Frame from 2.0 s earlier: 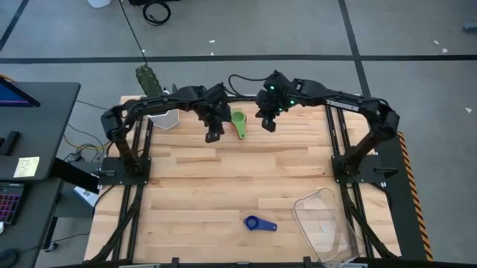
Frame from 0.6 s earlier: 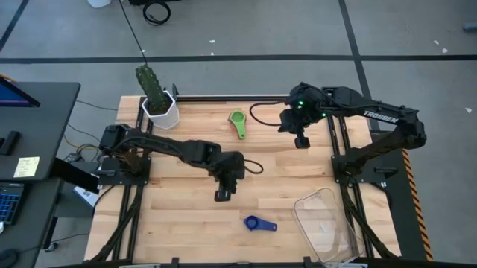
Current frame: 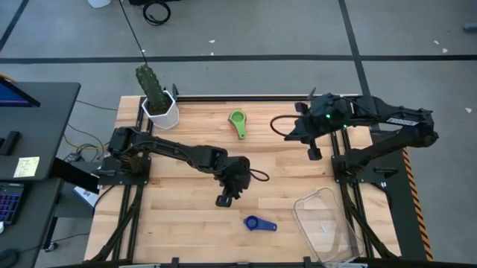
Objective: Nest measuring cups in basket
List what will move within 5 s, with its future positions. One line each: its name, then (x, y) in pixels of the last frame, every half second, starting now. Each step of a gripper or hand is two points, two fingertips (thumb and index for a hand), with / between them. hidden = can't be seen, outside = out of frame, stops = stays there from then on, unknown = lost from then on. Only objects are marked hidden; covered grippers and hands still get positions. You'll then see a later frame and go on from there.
blue measuring cup: (259, 223) (259, 223) (259, 223) (258, 222) (257, 220) (260, 208) (239, 158) (227, 126) (229, 108) (235, 101) (239, 99)
robot's left gripper: (241, 193)/(239, 198) (254, 201)/(253, 206) (251, 214)/(251, 219) (251, 213)/(251, 218) (252, 215)/(251, 216) (255, 203)/(255, 204) (233, 156)/(233, 156) (220, 118)/(220, 118) (227, 105)/(226, 105) (229, 96)/(229, 97) (235, 95)/(235, 96)
robot's right gripper: (285, 141)/(285, 141) (292, 146)/(292, 146) (299, 155)/(298, 154) (301, 161)/(301, 160) (301, 161)/(301, 161) (301, 161)/(301, 161) (288, 137)/(288, 136) (264, 114)/(264, 113) (257, 97)/(257, 96) (255, 94)/(257, 91) (254, 95)/(257, 91)

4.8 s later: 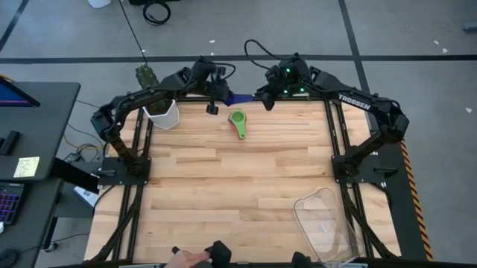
blue measuring cup: (237, 98) (243, 99) (247, 93) (247, 95) (247, 95) (250, 89) (251, 79) (251, 77) (250, 74) (251, 82) (244, 95)
hand on the left: (193, 266)/(209, 255) (201, 267)/(218, 258) (203, 266)/(220, 255) (206, 267)/(222, 259) (208, 267)/(224, 261) (198, 266)/(213, 251) (180, 266)/(190, 249) outside outside outside (132, 266)/(140, 260)
robot's left gripper: (232, 94)/(232, 94) (240, 93)/(239, 94) (242, 85)/(242, 86) (244, 88)/(243, 89) (245, 89)/(244, 90) (239, 79)/(239, 82) (223, 65)/(223, 69) (203, 54)/(205, 58) (199, 52)/(201, 56) (199, 54)/(201, 58) (192, 50)/(195, 54)
robot's right gripper: (254, 95)/(256, 92) (254, 97)/(256, 94) (254, 99)/(256, 96) (255, 98)/(257, 94) (255, 97)/(255, 96) (256, 95)/(256, 94) (256, 85)/(256, 85) (248, 86)/(248, 86) (252, 78)/(252, 79) (253, 83)/(253, 84) (243, 99)/(243, 100)

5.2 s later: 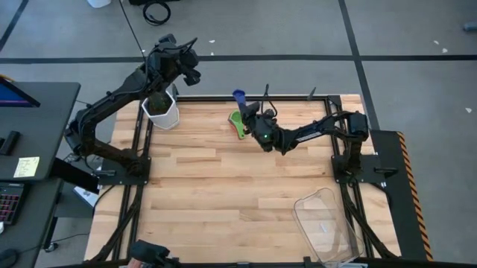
blue measuring cup: (241, 100) (244, 108) (243, 112) (238, 115) (237, 120) stops
robot's right gripper: (241, 103)/(241, 103) (243, 111)/(243, 111) (243, 114)/(243, 114) (236, 118)/(236, 118) (238, 121)/(238, 121) (235, 120)/(235, 122) (236, 120)/(236, 122) (230, 123)/(231, 125) (231, 123)/(231, 125) (234, 125)/(234, 128) (230, 124)/(230, 127)

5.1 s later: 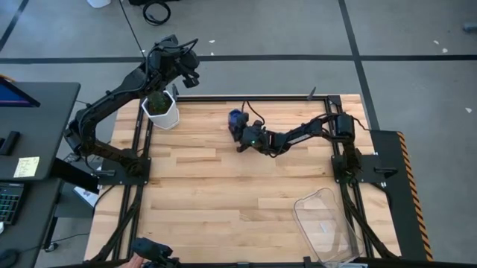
robot's left gripper: (192, 51)/(194, 55) (192, 51)/(194, 55) (192, 51)/(194, 55) (192, 51)/(194, 55) (202, 70)/(204, 74) (206, 90)/(208, 93) (214, 126)/(215, 127) (221, 126)/(222, 127) (234, 135)/(236, 136) (244, 134)/(246, 135) (239, 136)/(240, 137)
robot's right gripper: (229, 122)/(229, 126) (233, 127)/(233, 131) (234, 125)/(233, 128) (237, 127)/(236, 130) (251, 113)/(253, 115) (261, 104)/(264, 104) (257, 124)/(260, 124) stops

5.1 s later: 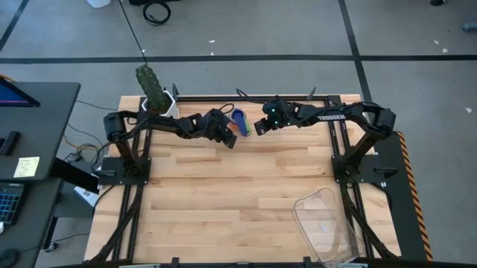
robot's left gripper: (236, 138)/(237, 138) (235, 135)/(235, 136) (236, 133)/(236, 133) (240, 132)/(240, 132) (238, 132)/(239, 132) (232, 127)/(232, 127) (226, 120)/(227, 120) (225, 121)/(225, 122) (225, 126)/(225, 127) stops
robot's right gripper: (258, 125)/(261, 124) (254, 128)/(256, 127) (251, 130)/(252, 129) (247, 127)/(249, 126) (251, 127)/(252, 126) (250, 125)/(251, 124) (249, 130)/(249, 129) (260, 125)/(260, 124) (258, 124)/(259, 121) (254, 123)/(255, 116) (250, 120)/(252, 113)

